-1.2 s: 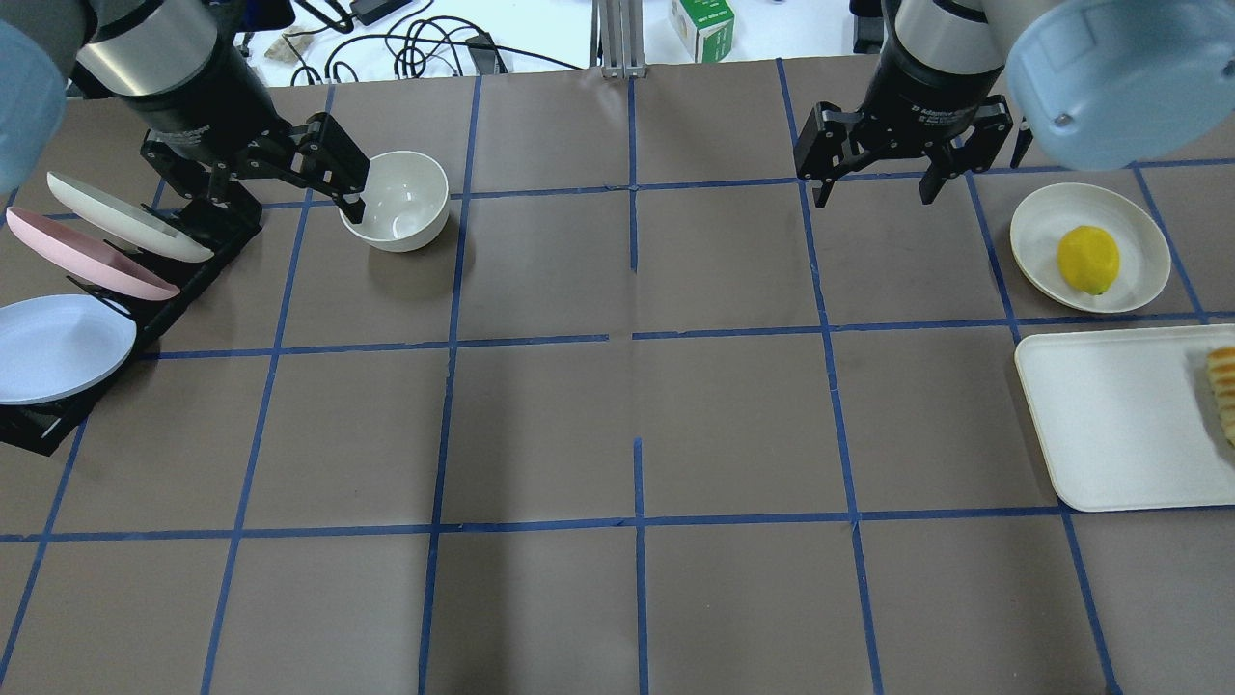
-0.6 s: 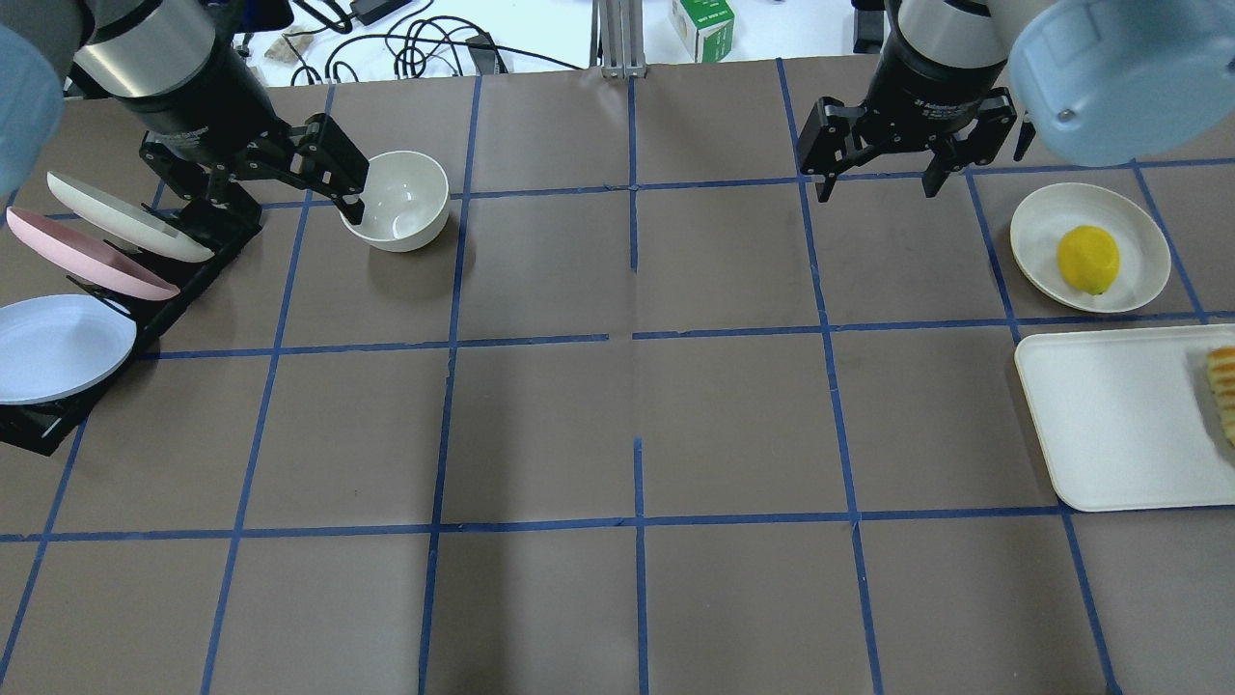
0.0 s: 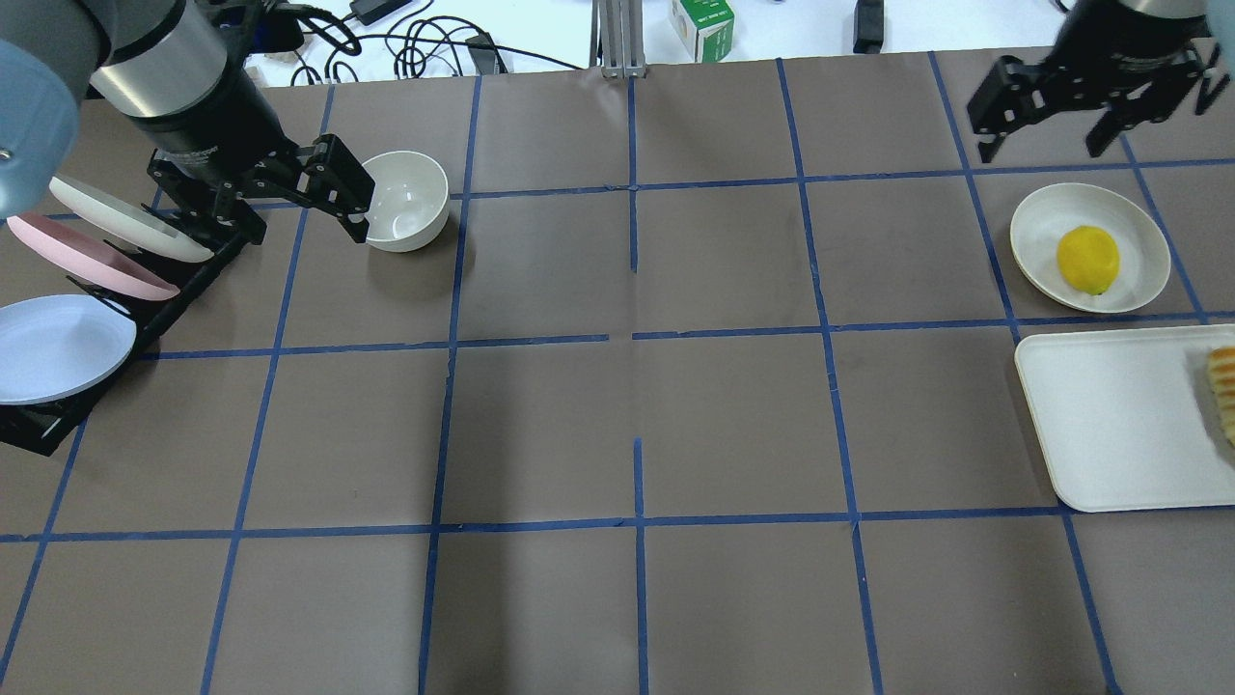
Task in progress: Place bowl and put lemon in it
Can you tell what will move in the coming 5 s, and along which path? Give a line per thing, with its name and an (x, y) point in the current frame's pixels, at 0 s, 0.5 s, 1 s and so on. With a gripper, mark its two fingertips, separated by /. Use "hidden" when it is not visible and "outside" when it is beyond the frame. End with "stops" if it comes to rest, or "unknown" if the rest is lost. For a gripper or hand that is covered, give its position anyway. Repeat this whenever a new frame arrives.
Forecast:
white bowl: (396, 201) (396, 201) (396, 201) (401, 203) (406, 205) (425, 205) (544, 244) (617, 293) (628, 306) (628, 313) (627, 317)
yellow lemon: (1088, 259) (1088, 259) (1089, 258) (1096, 253) (1103, 249) (1124, 231) (1110, 194) (958, 191) (847, 216) (747, 247) (663, 280)
robot's left gripper: (268, 236)/(362, 234) (292, 201)/(375, 198) (325, 187)/(389, 188) (337, 200)/(394, 201) (358, 212)/(378, 212) (376, 213)/(376, 213) (497, 255)/(497, 255) (570, 304)/(570, 304) (554, 305)/(574, 303) (482, 265)/(555, 260) (406, 256)/(488, 256)
robot's right gripper: (985, 157)/(1085, 152) (1097, 179)/(1179, 162) (1073, 230)/(1137, 213) (1054, 263)/(1112, 249) (1057, 265)/(1099, 256) (1090, 232)/(1134, 223) (1073, 197)/(1126, 190) (912, 192)/(969, 191) (795, 192)/(849, 194) (718, 222)/(768, 223) (637, 283)/(683, 283)

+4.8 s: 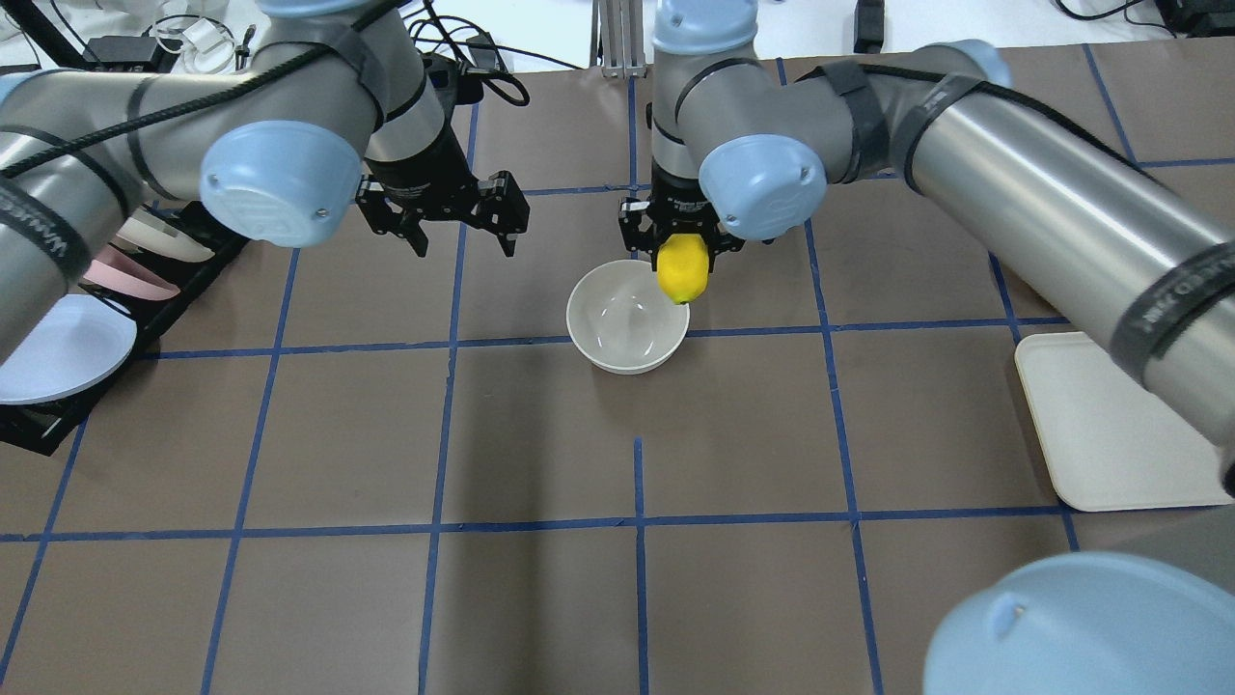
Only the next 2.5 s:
yellow lemon: (681, 266) (635, 302) (628, 319) stops
robot's left gripper: (430, 252)/(509, 251) (352, 250)/(438, 251) (293, 233)/(384, 234) (281, 221)/(374, 220) stops
robot's right gripper: (658, 264)/(706, 265) (611, 302)/(655, 299) (608, 324)/(651, 321) (599, 318)/(667, 311) (648, 249)/(731, 245) (800, 221)/(899, 210)

